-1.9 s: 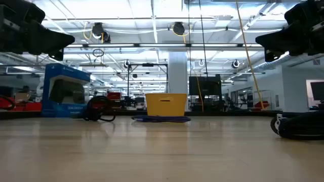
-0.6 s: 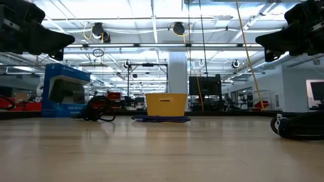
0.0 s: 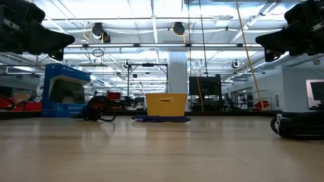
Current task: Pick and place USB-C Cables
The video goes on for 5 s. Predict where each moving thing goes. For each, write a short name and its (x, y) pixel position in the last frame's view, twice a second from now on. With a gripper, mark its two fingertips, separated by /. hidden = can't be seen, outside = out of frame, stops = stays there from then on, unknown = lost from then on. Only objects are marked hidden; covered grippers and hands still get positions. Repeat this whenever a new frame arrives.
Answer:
robot's left gripper: (73, 39)/(72, 38) (73, 39)/(72, 38) (73, 39)/(72, 38) (73, 39)/(72, 38) (73, 39)/(72, 38) (73, 39)/(72, 38) (74, 37)/(72, 36) (72, 5)/(71, 3) outside outside outside
robot's right gripper: (262, 44)/(262, 44) (262, 44)/(262, 44) (262, 36)/(262, 36) outside outside outside outside outside outside outside outside

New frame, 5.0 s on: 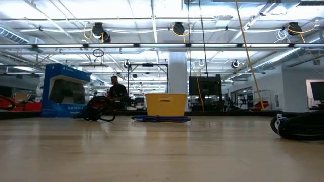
thick coiled black cable with white tie: (305, 126) (305, 126) (305, 126) (305, 126) (305, 126) (305, 126) (305, 126) (308, 124) (311, 121) (292, 72) (265, 32)
robot's right gripper: outside outside outside outside outside outside outside outside outside outside/(323, 75) (281, 32)/(279, 33)

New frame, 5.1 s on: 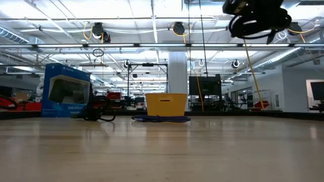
thick coiled black cable with white tie: (259, 25) (242, 30) (224, 35) (207, 43) (192, 61) (177, 79) (169, 93) (171, 100) (169, 99) hidden hidden
robot's right gripper: (275, 27)/(274, 29) outside/(255, 1) (236, 12)/(235, 13) (213, 48)/(212, 49) (196, 72)/(196, 72) (176, 84)/(176, 84) (168, 93)/(168, 93) (172, 102)/(172, 102) (170, 94)/(170, 93) (182, 73)/(182, 74) (200, 86)/(200, 86)

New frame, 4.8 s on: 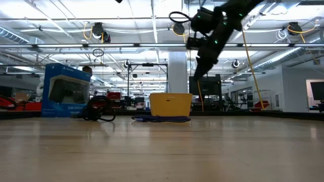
robot's left gripper: outside outside outside outside outside outside outside outside outside (91, 22)/(91, 21) (85, 59)/(85, 59)
robot's right gripper: (197, 78)/(197, 78) (199, 89)/(199, 89) (192, 90)/(193, 90) (204, 82)/(204, 82) (221, 49)/(221, 49) (226, 38)/(226, 38) (227, 35)/(227, 35) stops

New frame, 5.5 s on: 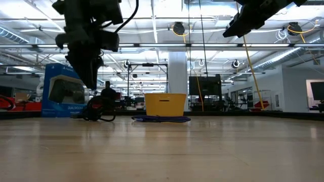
loosely looped black cable: (95, 109) (95, 109) (95, 109) (94, 110) (90, 103) (94, 70) (94, 38) (91, 8) (84, 5) (113, 12) (142, 30)
robot's left gripper: (96, 90)/(91, 89) (102, 104)/(97, 104) (102, 108)/(96, 109) (101, 108)/(98, 109) (104, 100)/(104, 100) (109, 64)/(109, 64) (117, 9)/(116, 8) outside outside outside (151, 19)/(151, 19)

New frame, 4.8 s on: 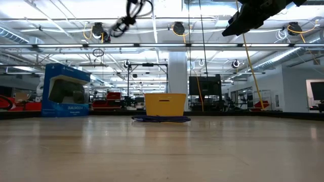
loosely looped black cable: (131, 17) (159, 51) (168, 72) (164, 84) (163, 83) (163, 84) (162, 86) (164, 93) (166, 99) stops
robot's left gripper: (137, 4)/(137, 4) (165, 42)/(166, 42) (174, 61)/(174, 61) (172, 73)/(172, 73) (171, 73)/(171, 73) (170, 73)/(170, 73) (168, 76)/(168, 76) (170, 81)/(170, 81) (169, 91)/(171, 91) (167, 94)/(173, 93) (159, 77)/(165, 76)
robot's right gripper: (226, 32)/(226, 32) (227, 33)/(227, 33) (231, 37)/(231, 37) stops

